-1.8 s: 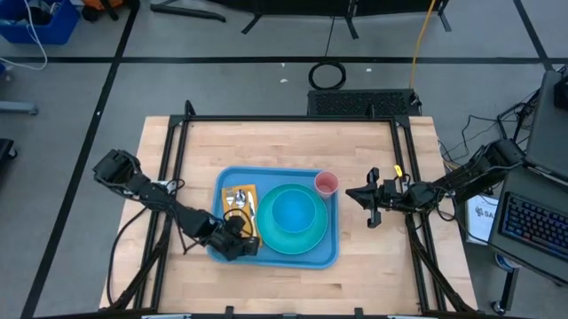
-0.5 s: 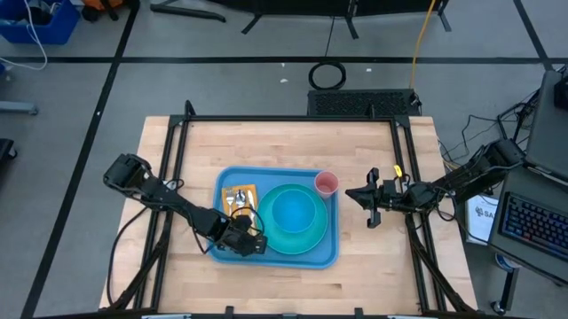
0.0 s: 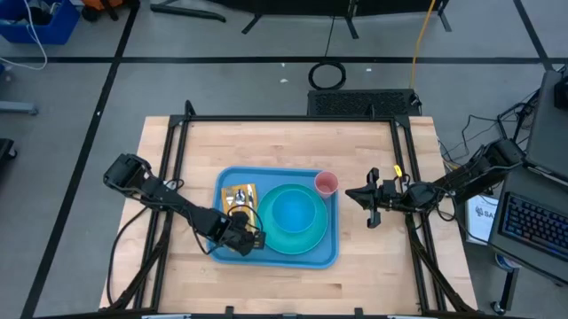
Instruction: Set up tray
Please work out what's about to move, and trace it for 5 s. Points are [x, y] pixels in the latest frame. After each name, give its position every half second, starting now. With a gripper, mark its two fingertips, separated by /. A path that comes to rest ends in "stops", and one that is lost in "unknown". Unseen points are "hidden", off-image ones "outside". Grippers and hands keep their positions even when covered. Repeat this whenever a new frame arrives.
robot's left gripper: [254, 244]/[254, 244] [254, 244]/[254, 244] [247, 245]/[247, 245] [244, 241]/[244, 241] [237, 234]/[237, 234] [234, 231]/[234, 231] [236, 230]/[236, 230] [235, 230]/[235, 230] [238, 229]/[238, 229] [235, 229]/[235, 229] [233, 230]/[233, 230]

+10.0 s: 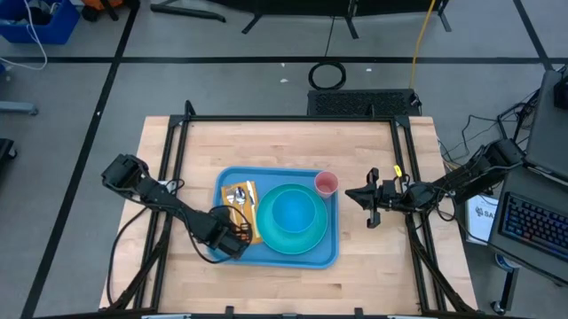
robot's left gripper: [231, 232]/[231, 232] [236, 233]/[236, 233] [237, 239]/[240, 239] [237, 241]/[241, 241] [238, 245]/[241, 245] [238, 244]/[242, 244] [239, 242]/[241, 242] [238, 243]/[238, 243] [234, 242]/[234, 242] [225, 240]/[225, 240] [219, 239]/[219, 239]

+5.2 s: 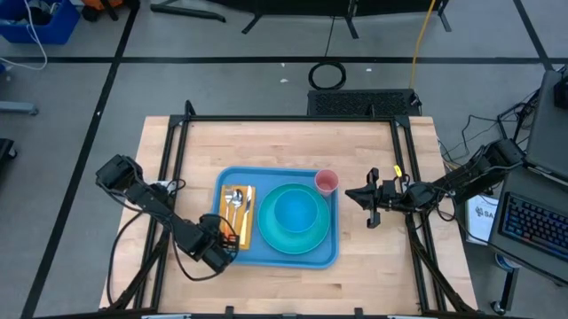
robot's left gripper: [217, 239]/[217, 239] [220, 241]/[223, 241] [221, 242]/[226, 243] [234, 232]/[239, 234] [252, 221]/[256, 223] [264, 223]/[266, 225] [266, 226]/[266, 226] [267, 228]/[267, 228] [264, 230]/[264, 230] stops

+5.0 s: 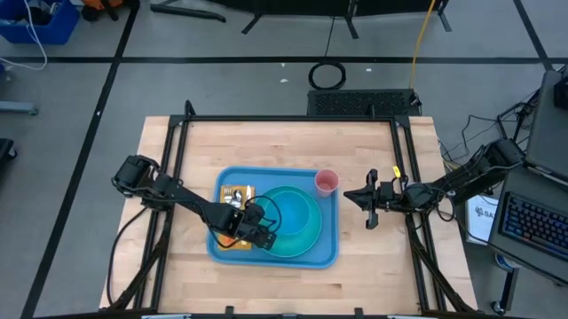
robot's left gripper: [263, 233]/[263, 233] [263, 231]/[263, 231] [263, 228]/[264, 228] [265, 221]/[266, 221] [263, 211]/[263, 211] [264, 197]/[264, 197] [273, 190]/[273, 190] [274, 187]/[274, 187] [268, 192]/[268, 192] [273, 192]/[273, 192] [271, 201]/[271, 201]

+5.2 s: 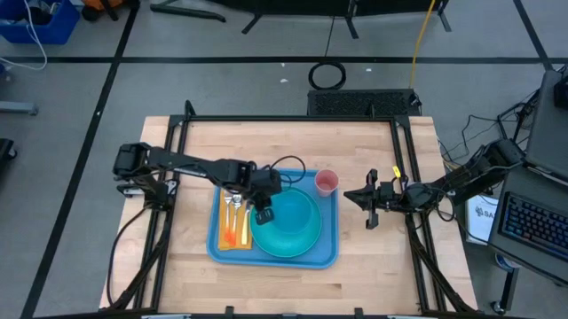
robot's left gripper: [270, 204]/[270, 204] [271, 204]/[271, 204] [273, 207]/[273, 207] [279, 211]/[279, 211] [277, 212]/[277, 212] [275, 214]/[275, 214] [280, 209]/[280, 209] [283, 210]/[283, 210] [280, 215]/[280, 215] [278, 221]/[278, 221] [277, 226]/[277, 226]

